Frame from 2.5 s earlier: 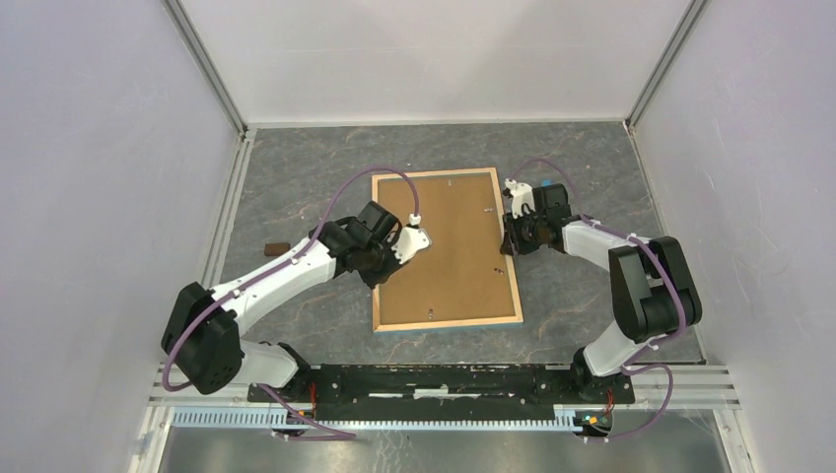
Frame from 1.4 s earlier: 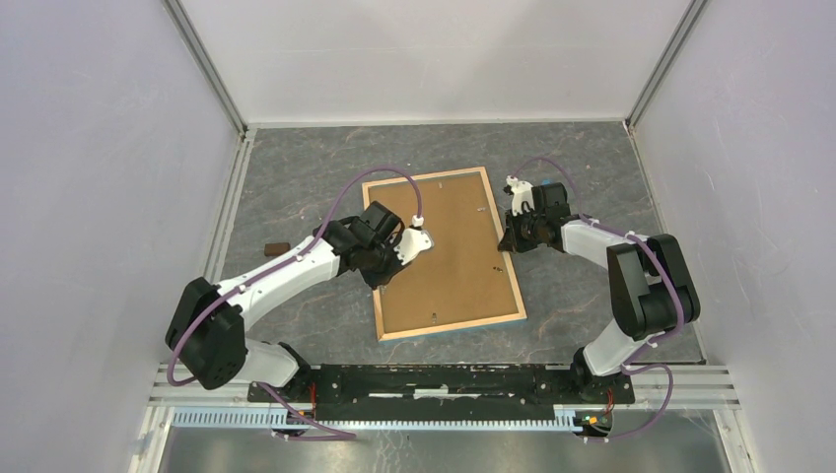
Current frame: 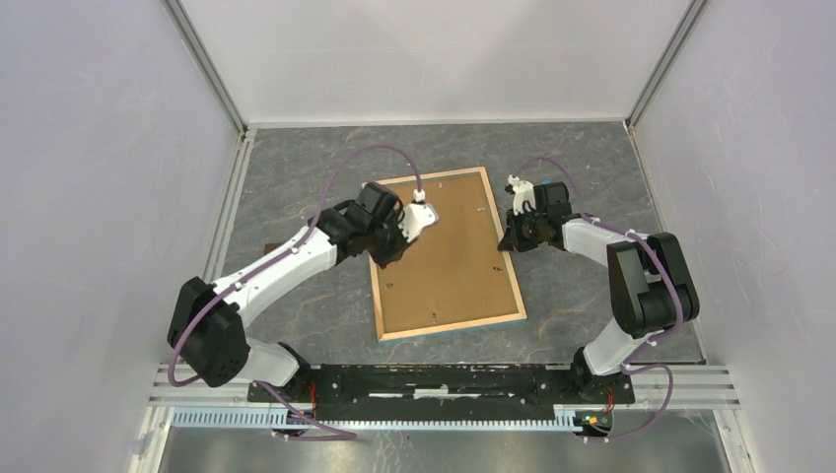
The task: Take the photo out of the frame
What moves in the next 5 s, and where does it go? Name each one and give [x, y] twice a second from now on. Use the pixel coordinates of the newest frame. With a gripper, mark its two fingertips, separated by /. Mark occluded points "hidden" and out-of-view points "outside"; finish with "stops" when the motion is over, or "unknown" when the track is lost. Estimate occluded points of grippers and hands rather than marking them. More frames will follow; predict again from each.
robot's left gripper: [396, 251]/[399, 256] [373, 218]/[377, 222] [376, 216]/[379, 220] [377, 216]/[380, 220] [377, 210]/[381, 214] [379, 207]/[383, 211] [386, 207]/[389, 211] [392, 213]/[396, 217] [390, 209]/[394, 212] [401, 247]/[403, 250] [405, 254]/[407, 257]
robot's right gripper: [503, 246]/[503, 246] [503, 247]/[503, 247] [503, 247]/[503, 247] [503, 247]/[503, 247] [503, 247]/[503, 247] [503, 247]/[503, 247] [503, 247]/[503, 247] [502, 247]/[502, 247] [489, 255]/[503, 244] [440, 285]/[440, 262] [413, 283]/[412, 271]

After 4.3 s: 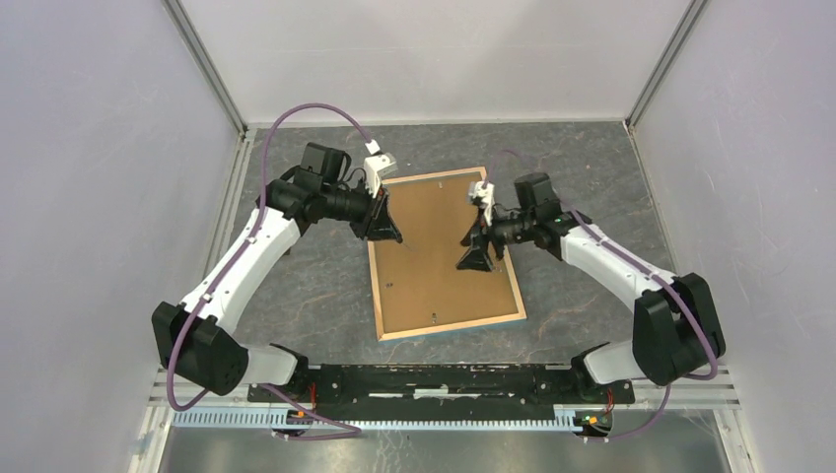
orange-handled screwdriver: hidden hidden hidden [444, 221] [508, 216] [538, 207] [542, 204] stops
robot's left gripper: [398, 232]/[401, 236] [404, 253]/[406, 256] [406, 255]/[407, 257] [390, 240]/[404, 257] [364, 226]/[387, 246] [358, 228]/[382, 249] [356, 238]/[379, 262] [385, 267]/[398, 300] [441, 290]/[447, 324] [454, 313]/[458, 342] [457, 323]/[457, 324]
robot's right gripper: [457, 265]/[461, 244] [423, 286]/[422, 267] [409, 278]/[409, 277] [421, 263]/[421, 263] [534, 233]/[534, 233] [552, 229]/[552, 229] [558, 223]/[562, 221] [552, 220]/[565, 212] [543, 225]/[560, 215] [530, 248]/[546, 239] [520, 265]/[539, 254]

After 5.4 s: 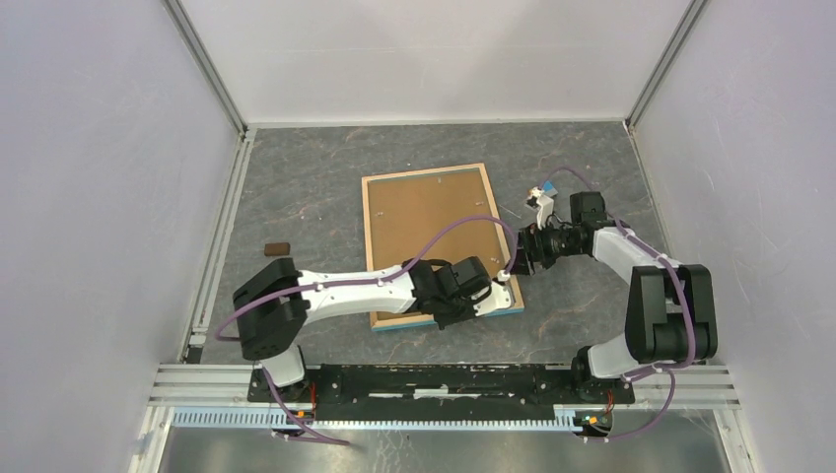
blue wooden picture frame: [435, 244] [430, 242] [430, 242] [430, 242] [429, 241] [430, 237] [431, 193] [415, 149] [378, 157] [369, 209] [391, 229]
brown backing board: [435, 244] [430, 242] [430, 242] [430, 242] [429, 241] [430, 237] [431, 193] [415, 150] [389, 136] hidden hidden
hot air balloon photo: hidden hidden hidden hidden hidden hidden hidden hidden hidden [368, 207] [388, 227]
robot's left gripper: [453, 315]/[453, 315] [449, 310]/[449, 310] [449, 311]/[449, 311] [451, 312]/[451, 312] [449, 313]/[450, 317] [439, 256]/[453, 290] [360, 206]/[388, 228] [278, 173]/[319, 182] [199, 114]/[255, 115] [221, 132]/[271, 134] [237, 149]/[284, 152]
robot's right gripper: [504, 269]/[519, 259] [497, 282]/[505, 283] [490, 288]/[492, 292] [487, 294]/[487, 300] [484, 298]/[484, 301] [486, 289]/[488, 291] [496, 246]/[499, 246] [489, 200]/[493, 196] [480, 183]/[483, 175] [468, 218]/[469, 211] [490, 256]/[490, 249]

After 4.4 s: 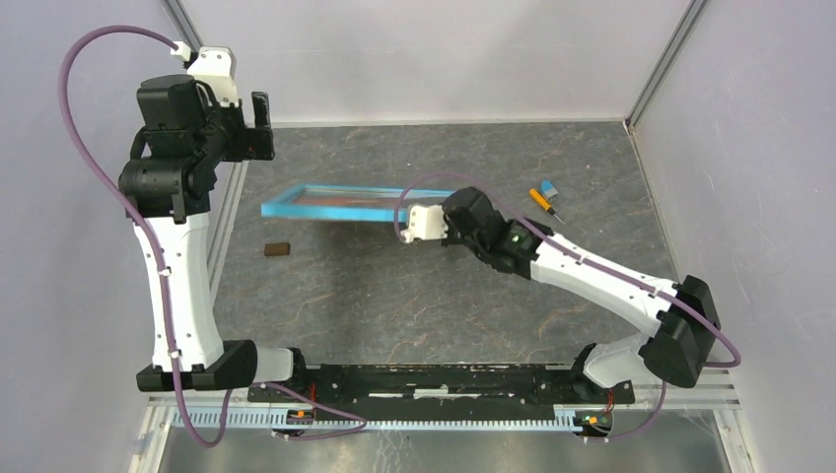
blue wooden picture frame: [364, 205] [387, 225] [410, 245] [410, 253] [410, 259] [413, 259] [413, 259] [415, 259] [415, 259] [422, 249] [425, 240]
hot air balloon photo: [364, 203] [384, 223] [405, 244] [405, 252] [404, 258] [406, 259] [407, 259] [409, 259] [409, 259] [415, 247] [418, 239]
robot's left gripper: [219, 130]/[270, 132] [233, 146]/[281, 148] [250, 163]/[293, 166] [267, 178]/[306, 187] [288, 206]/[321, 218] [314, 255]/[338, 279] [332, 287]/[347, 319] [332, 290]/[340, 327] [339, 287]/[340, 324] [337, 266]/[340, 301] [328, 247]/[335, 281]
robot's right gripper: [468, 212]/[470, 204] [486, 249]/[486, 242] [490, 281]/[489, 265] [485, 302]/[480, 270] [483, 326]/[470, 293] [479, 337]/[462, 304] [482, 343]/[467, 307] [469, 234]/[480, 202] [448, 194]/[464, 174] [452, 207]/[466, 191] [463, 224]/[476, 207]

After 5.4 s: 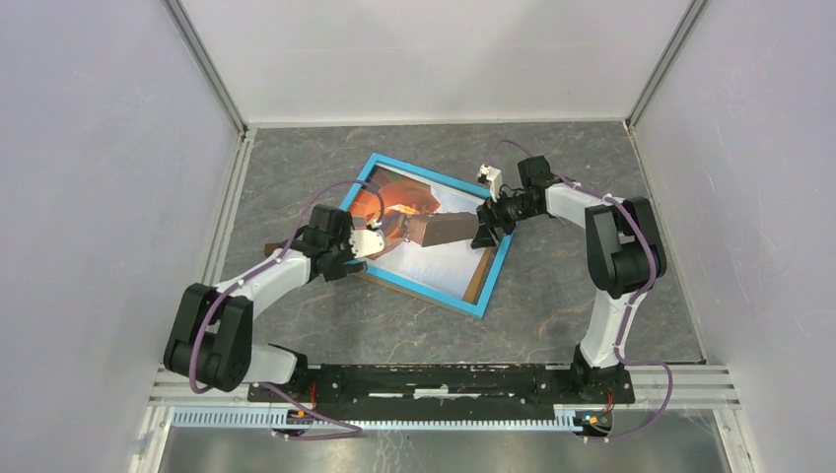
blue wooden picture frame: [427, 234] [427, 234] [425, 237] [421, 242] [414, 253] [410, 257] stops
brown backing board: [425, 239] [425, 239] [423, 241] [421, 244] [414, 254] [410, 259] stops
hot air balloon photo: [421, 231] [421, 231] [419, 234] [417, 239] [412, 249] [412, 254] stops
robot's left gripper: [328, 231]/[338, 264] [317, 223]/[342, 252] [316, 247]/[349, 249] [321, 279]/[346, 261] [330, 264]/[351, 245] [342, 221]/[364, 207] [342, 213]/[370, 209] [342, 246]/[363, 273] [377, 307]/[379, 341] [382, 305]/[385, 334] [382, 307]/[386, 334]
robot's right gripper: [472, 245]/[483, 229] [468, 191]/[484, 171] [464, 198]/[481, 182] [465, 215]/[478, 199] [472, 251]/[482, 235] [476, 287]/[480, 275] [480, 292]/[486, 283] [485, 269]/[495, 262] [485, 255]/[496, 250] [490, 208]/[497, 207] [480, 197]/[484, 198]

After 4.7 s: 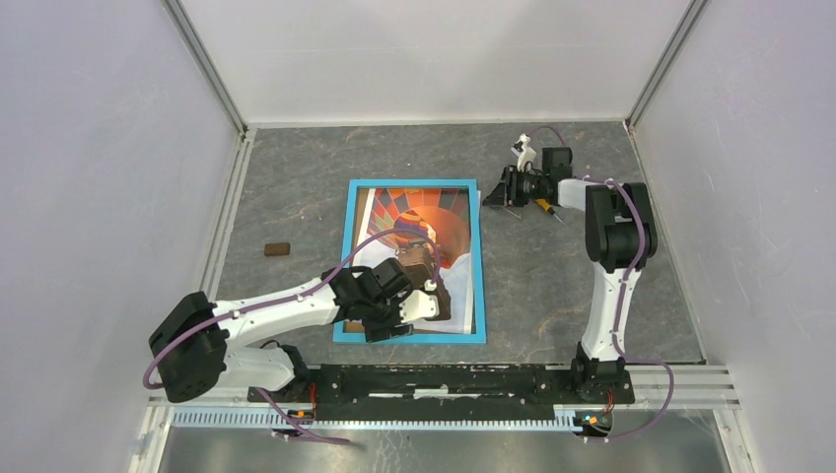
robot's right gripper: [484, 202]/[490, 203] [479, 197]/[482, 198] [477, 197]/[477, 197] [488, 192]/[488, 192] [485, 189]/[488, 191] [477, 194]/[479, 195] [473, 192]/[475, 193] [475, 194]/[475, 194] [481, 189]/[481, 189] [474, 189]/[478, 189] [470, 189]/[471, 190]

